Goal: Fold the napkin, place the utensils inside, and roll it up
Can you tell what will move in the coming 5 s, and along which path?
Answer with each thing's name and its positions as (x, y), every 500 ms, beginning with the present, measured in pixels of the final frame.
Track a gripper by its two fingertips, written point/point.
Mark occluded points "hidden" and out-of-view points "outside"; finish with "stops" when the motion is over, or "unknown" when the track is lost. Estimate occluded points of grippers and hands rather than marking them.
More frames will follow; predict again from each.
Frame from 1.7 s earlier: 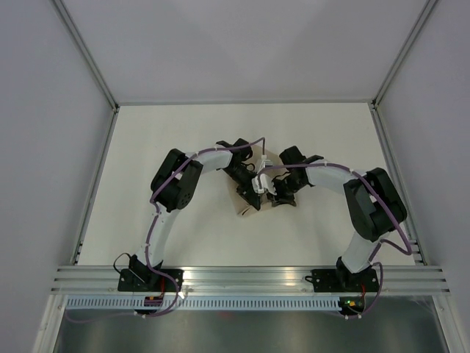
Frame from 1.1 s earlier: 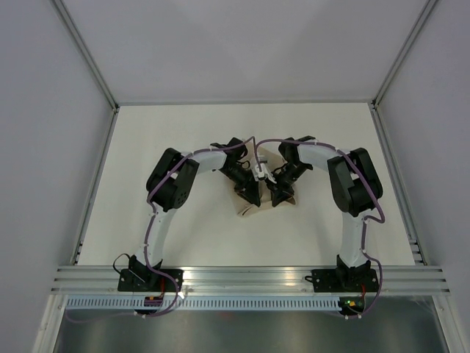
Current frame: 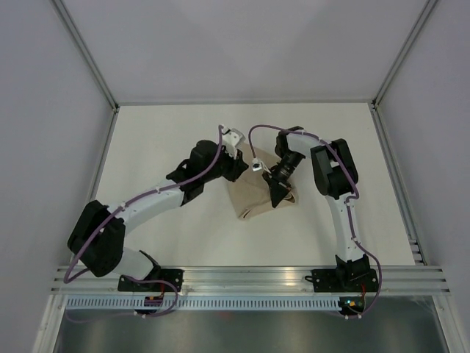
robot's left gripper: (244, 163)/(247, 165) (252, 179)/(255, 183) (264, 201)/(266, 206) (265, 204)/(267, 211) (262, 200)/(264, 206) (265, 202)/(266, 205) (265, 203)/(266, 204) (265, 202)/(266, 203) (265, 202)/(265, 203) (265, 203)/(266, 203) (265, 207)/(265, 207)
robot's right gripper: (273, 206)/(273, 206) (272, 205)/(272, 204) (270, 203)/(270, 203) (270, 203)/(270, 203) (270, 203)/(270, 203) (270, 203)/(270, 203) (270, 203)/(270, 202) (268, 196)/(268, 191) (280, 171)/(285, 164) (285, 201)/(287, 187) (275, 215)/(273, 198)

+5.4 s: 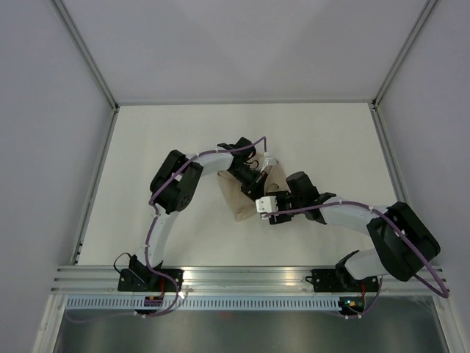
robot's left gripper: (264, 207)/(264, 207) (263, 208)/(263, 208) (261, 207)/(261, 207) (259, 184)/(259, 185) (237, 171)/(238, 171) (240, 180)/(242, 181) (260, 205)/(262, 209) (266, 212)/(269, 217) (264, 209)/(266, 215) stops
robot's right gripper: (271, 215)/(269, 201) (265, 209)/(263, 198) (264, 205)/(263, 202) (265, 211)/(264, 209) (269, 212)/(269, 210) (270, 212)/(270, 211) (270, 211)/(269, 211) (270, 212)/(269, 211) (269, 211)/(269, 210) (269, 211)/(269, 210) (270, 211)/(267, 205)

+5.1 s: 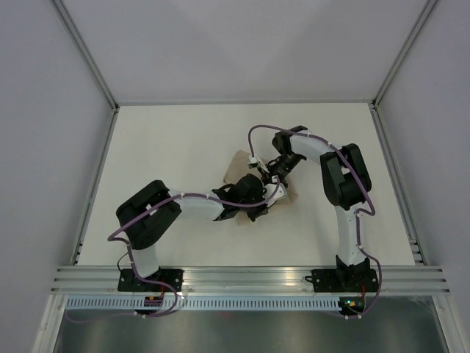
beige cloth napkin: (258, 190) (271, 191) (275, 198) (275, 198) (275, 199) (275, 201) (275, 201) (275, 201) (277, 197) (279, 191) (280, 190)
robot's left gripper: (266, 211)/(266, 212) (276, 209)/(276, 209) (271, 216)/(272, 217) (271, 217)/(271, 218) (272, 218)/(272, 218) (275, 218)/(275, 219) (274, 218)/(275, 219) (274, 217)/(274, 217) (276, 212)/(276, 212) (276, 200)/(277, 200) (266, 172)/(267, 173)
robot's right gripper: (268, 204)/(265, 196) (272, 181)/(274, 171) (281, 173)/(288, 163) (294, 159)/(304, 151) (309, 178)/(313, 165) (297, 221)/(295, 206) (284, 221)/(282, 209) (282, 216)/(281, 214) (284, 210)/(284, 209) (285, 206)/(285, 205) (286, 206)/(286, 205)

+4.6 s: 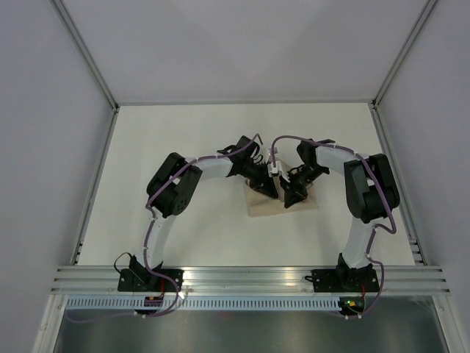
robot's left gripper: (276, 196)/(277, 196) (263, 172)/(265, 173) (278, 192)/(282, 198) (280, 201)/(283, 210) (280, 207)/(282, 217) (283, 208)/(283, 211) (284, 209)/(284, 209) stops
robot's right gripper: (286, 206)/(286, 205) (286, 206)/(286, 205) (286, 207)/(286, 207) (286, 207)/(286, 207) (286, 207)/(286, 207) (286, 207)/(286, 207) (287, 207)/(287, 205) (290, 176)/(294, 170) (313, 150)/(320, 144) (305, 198)/(309, 185) (294, 211)/(294, 194)

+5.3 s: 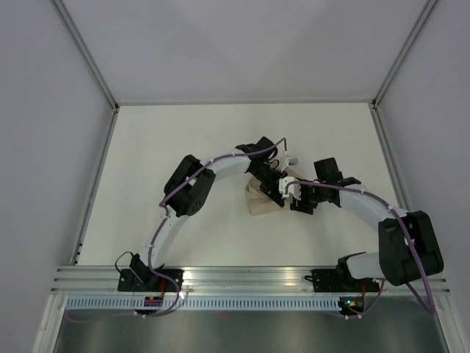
beige cloth napkin: (278, 192) (278, 191) (280, 188) (281, 185) stops
robot's left gripper: (282, 207)/(282, 207) (281, 206)/(281, 206) (279, 201)/(280, 201) (269, 186)/(273, 185) (256, 169)/(262, 172) (275, 189)/(280, 201) (282, 193)/(283, 209) (282, 192)/(281, 207) (283, 193)/(282, 205) (282, 200)/(282, 200) (282, 196)/(282, 196)
robot's right gripper: (293, 209)/(294, 193) (293, 205)/(293, 199) (292, 202)/(292, 198) (291, 202)/(291, 198) (291, 201)/(291, 198) (291, 201)/(291, 198) (291, 201)/(291, 198) (291, 201)/(291, 198) (291, 201)/(292, 198) (291, 201)/(292, 197) (292, 183)/(297, 176)

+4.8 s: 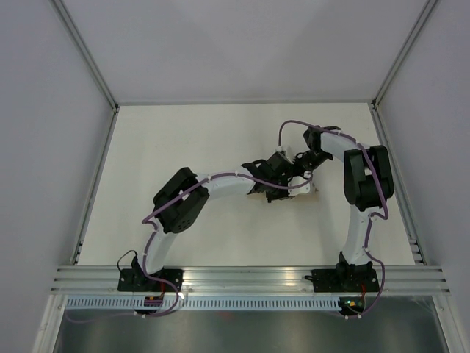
beige cloth napkin: (281, 181) (276, 183) (258, 189) (254, 198) (253, 203) (252, 209) (252, 210) (251, 208) (250, 204) stops
robot's left gripper: (283, 199)/(283, 199) (278, 194)/(278, 194) (261, 199)/(261, 199) (260, 211)/(260, 211) (260, 221)/(260, 221) (260, 221)/(260, 221) (260, 221)/(260, 221) (257, 217)/(259, 217) (250, 203)/(253, 203) (224, 168)/(228, 169) (222, 165)/(228, 169)
robot's right gripper: (290, 196)/(293, 188) (301, 159)/(309, 153) (288, 157)/(295, 149) (283, 176)/(286, 165) (273, 220)/(270, 204) (266, 223)/(263, 209) (264, 221)/(262, 212) (261, 219)/(260, 212) (259, 217)/(258, 211) (257, 214)/(256, 210) (256, 212)/(256, 210)

